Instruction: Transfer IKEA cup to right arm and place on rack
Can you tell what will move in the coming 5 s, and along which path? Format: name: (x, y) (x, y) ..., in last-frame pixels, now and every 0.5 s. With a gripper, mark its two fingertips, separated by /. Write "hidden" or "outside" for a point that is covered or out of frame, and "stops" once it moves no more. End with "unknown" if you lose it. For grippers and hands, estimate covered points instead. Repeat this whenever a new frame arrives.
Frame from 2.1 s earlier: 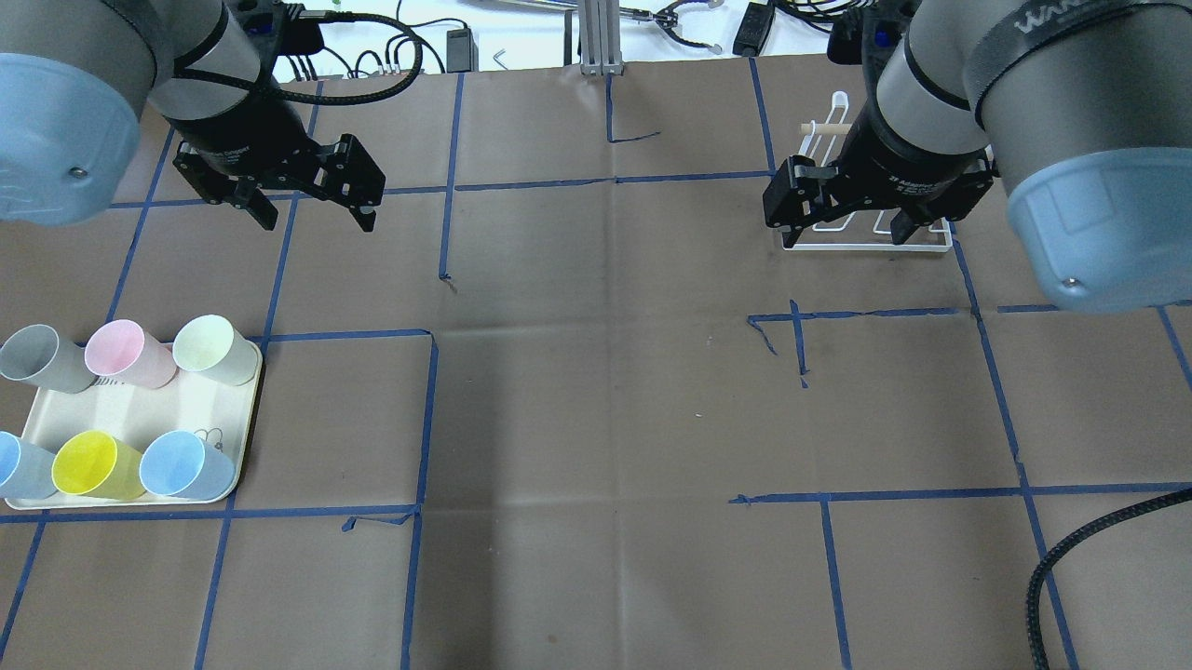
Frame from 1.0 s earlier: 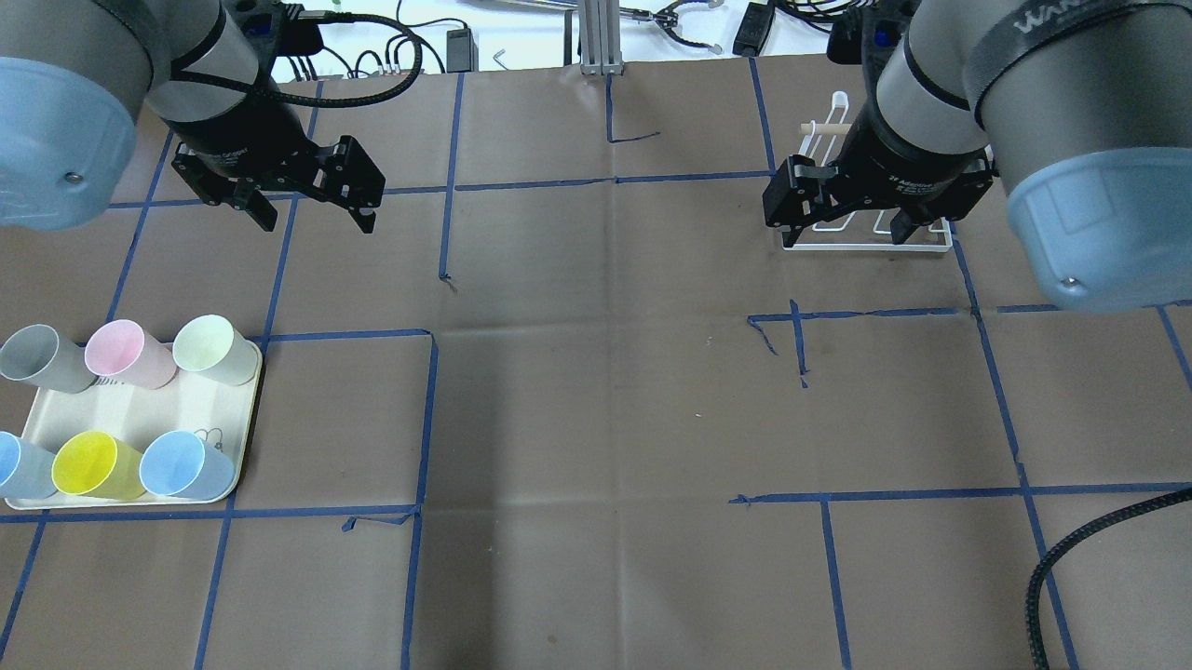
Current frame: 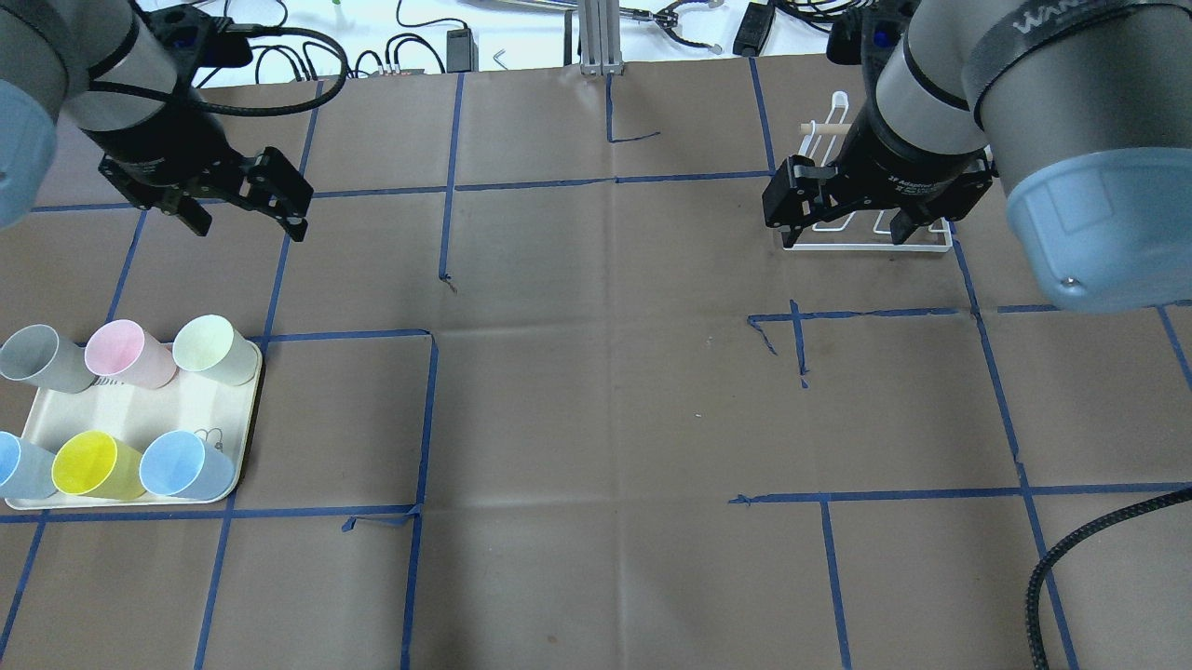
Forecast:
white cup: (216, 352) (216, 352) (216, 352) (216, 352) (216, 352) (216, 352) (215, 352) (204, 349) (166, 325) (128, 271) (127, 211)
robot's left gripper: (213, 230)/(301, 235) (94, 248)/(178, 251) (112, 280)/(190, 283) (156, 320)/(228, 319) (183, 332)/(251, 331) (201, 342)/(266, 341) (210, 344)/(262, 344) (227, 342)/(230, 342) (194, 319)/(196, 319) (134, 253)/(136, 253) (149, 195)/(151, 195)
robot's right gripper: (789, 239)/(888, 237) (789, 239)/(888, 238) (789, 240)/(888, 238) (789, 240)/(888, 238) (789, 240)/(887, 238) (789, 240)/(887, 239) (789, 241)/(887, 239) (789, 241)/(887, 240) (788, 240)/(886, 239) (750, 198)/(843, 203) (685, 156)/(763, 189)

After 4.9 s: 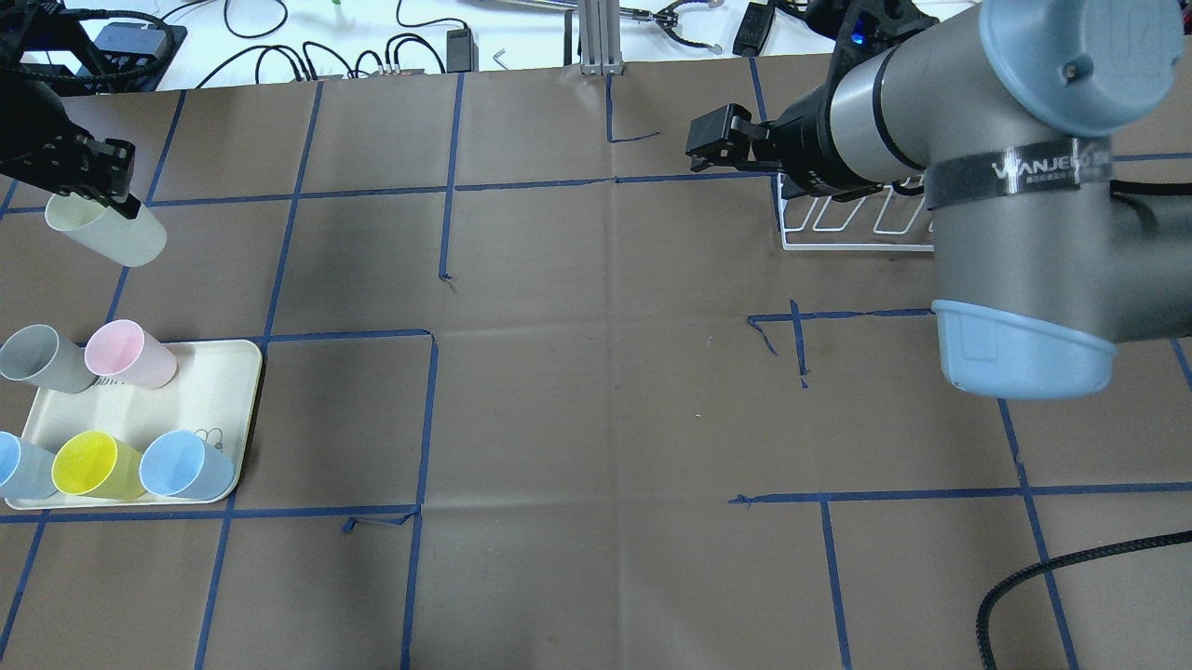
white cup: (106, 227) (199, 155) (286, 83) (372, 65) (455, 82) (525, 99) (563, 131) (566, 140) stops
robot's left gripper: (133, 210)/(135, 210) (212, 143)/(214, 143) (290, 80)/(292, 80) (378, 70)/(379, 71) (456, 100)/(457, 102) (533, 123)/(534, 125) (562, 157)/(563, 159) (566, 169)/(567, 171) stops
robot's right gripper: (697, 162)/(779, 189) (652, 124)/(712, 184) (662, 85)/(689, 175) (664, 95)/(679, 184) (655, 101)/(666, 188) (649, 124)/(660, 205) (649, 137)/(656, 218) (647, 133)/(649, 215) (644, 118)/(645, 200) (619, 109)/(621, 190) (597, 101)/(602, 181)

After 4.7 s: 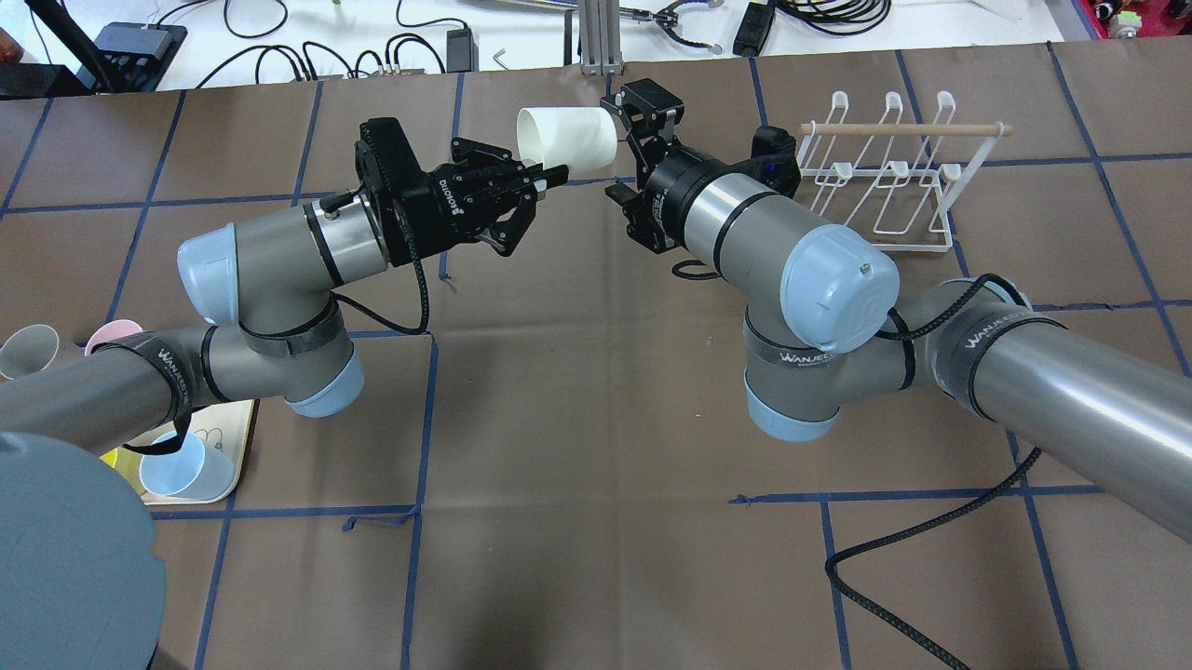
white cup: (566, 141) (566, 141) (566, 141) (566, 141) (565, 143) (564, 143) (569, 136) (577, 126) (667, 71) (760, 51) (837, 54)
robot's left gripper: (566, 169)/(567, 170) (566, 168)/(567, 170) (566, 168)/(567, 170) (566, 168)/(567, 170) (566, 167)/(567, 169) (564, 163)/(568, 171) (550, 146)/(575, 188) (509, 130)/(546, 186) (425, 110)/(470, 156) (360, 81)/(417, 98) (370, 132)/(436, 133)
robot's right gripper: (609, 104)/(613, 185) (590, 99)/(595, 179) (583, 92)/(588, 171) (573, 92)/(578, 171) (567, 100)/(571, 162) (564, 104)/(568, 157) (564, 104)/(567, 158) (577, 87)/(580, 141) (675, 22)/(678, 77) outside/(784, 41) (833, 3)/(875, 17)

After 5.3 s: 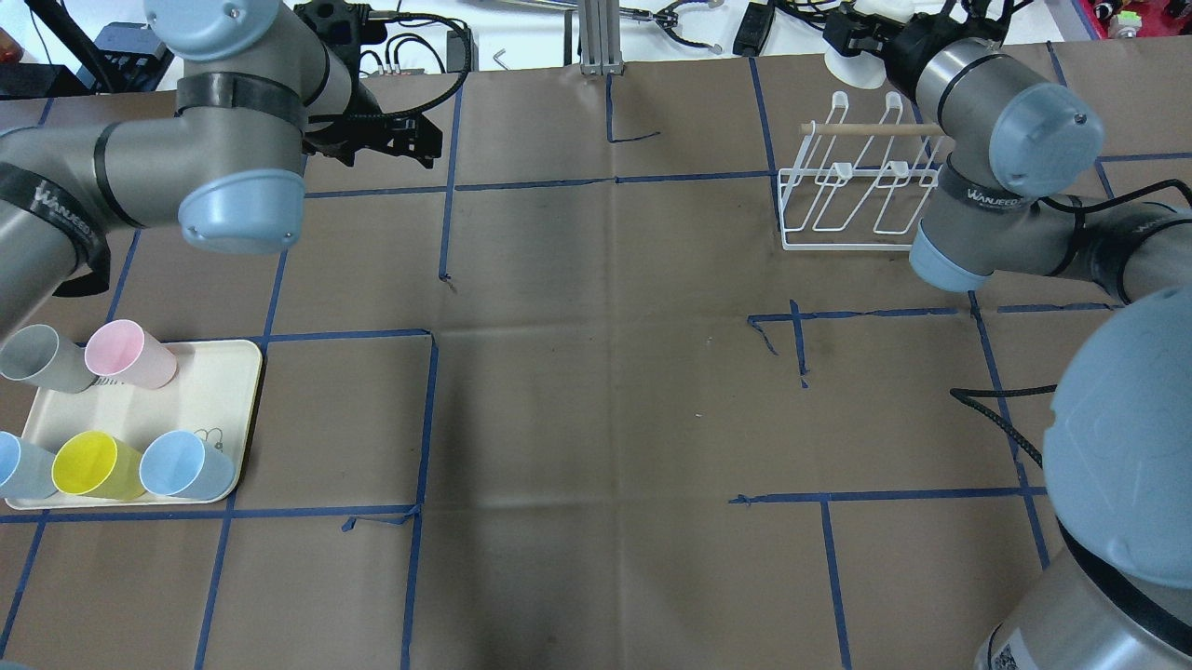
white cup: (857, 58) (854, 64) (846, 72) (837, 96) (828, 116) (827, 119) (827, 119) (827, 119) hidden (827, 119) (827, 119)
robot's left gripper: (357, 158)/(428, 160) (309, 152)/(392, 150) (268, 164)/(356, 160) (174, 224)/(258, 217) (99, 318)/(185, 312) (81, 404)/(168, 398) (101, 450)/(185, 444) (148, 449)/(222, 443) (165, 447)/(235, 444) (182, 461)/(250, 458) (175, 458)/(240, 457)
robot's right gripper: (841, 8)/(887, 11) (832, 25)/(878, 20) (824, 34)/(868, 29) (817, 60)/(860, 56) (811, 59)/(874, 54) (806, 16)/(876, 7) outside outside/(818, 18) (683, 16)/(732, 75) (702, 33)/(716, 118) (718, 11)/(714, 103)

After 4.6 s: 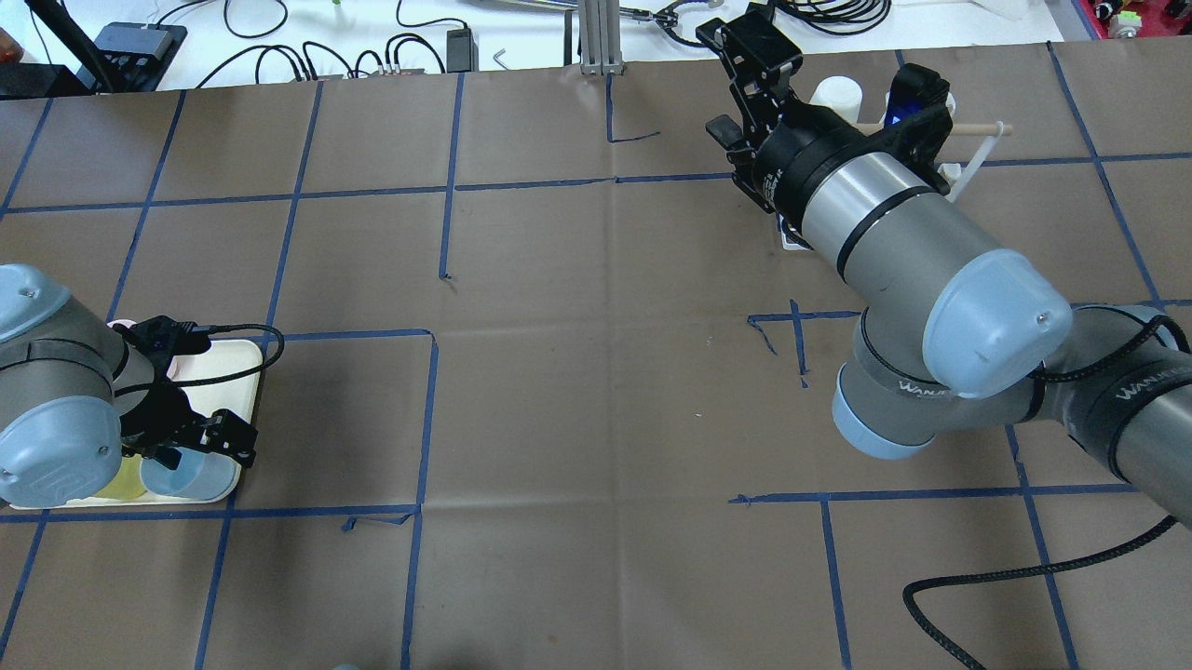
light blue cup: (186, 467) (186, 467) (164, 454) (111, 405) (51, 312) (83, 232) (193, 117) (307, 65) (421, 13) (480, 43) (539, 73)
robot's left gripper: (181, 462)/(249, 460) (177, 458)/(237, 457) (194, 457)/(195, 457) (143, 402)/(146, 402) (59, 300)/(61, 300) (94, 228)/(96, 228) (193, 110)/(195, 110) (303, 36)/(304, 37) (421, 28)/(422, 29) (478, 80)/(479, 81) (549, 106)/(550, 108)
robot's right gripper: (707, 30)/(714, 118) (720, 5)/(715, 98) outside/(718, 88) outside/(718, 87) outside/(718, 87) outside/(719, 87) outside/(720, 87) outside/(720, 89) outside/(720, 90) outside/(720, 90) (722, 12)/(717, 101)

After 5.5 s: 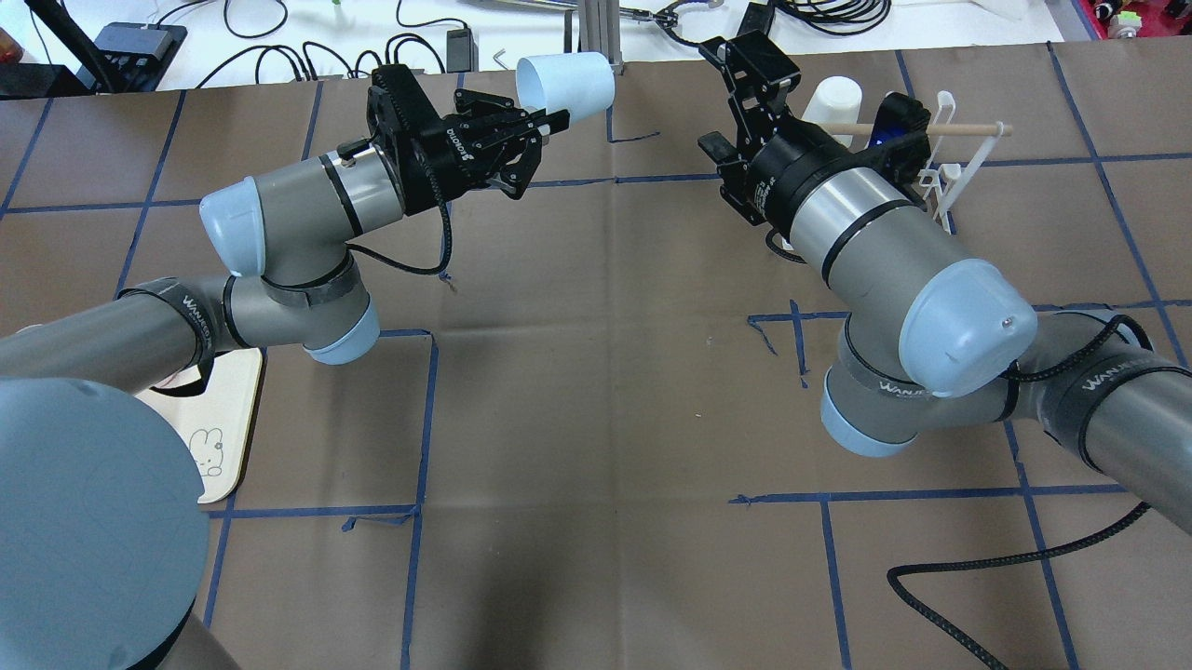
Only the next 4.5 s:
robot's right gripper: (709, 47)/(707, 134) (688, 94)/(690, 177) (637, 110)/(647, 190) (621, 78)/(631, 160) (613, 58)/(620, 140) (599, 48)/(604, 129) (591, 42)/(597, 123) (584, 45)/(590, 126) (580, 47)/(586, 128) (576, 57)/(581, 115)

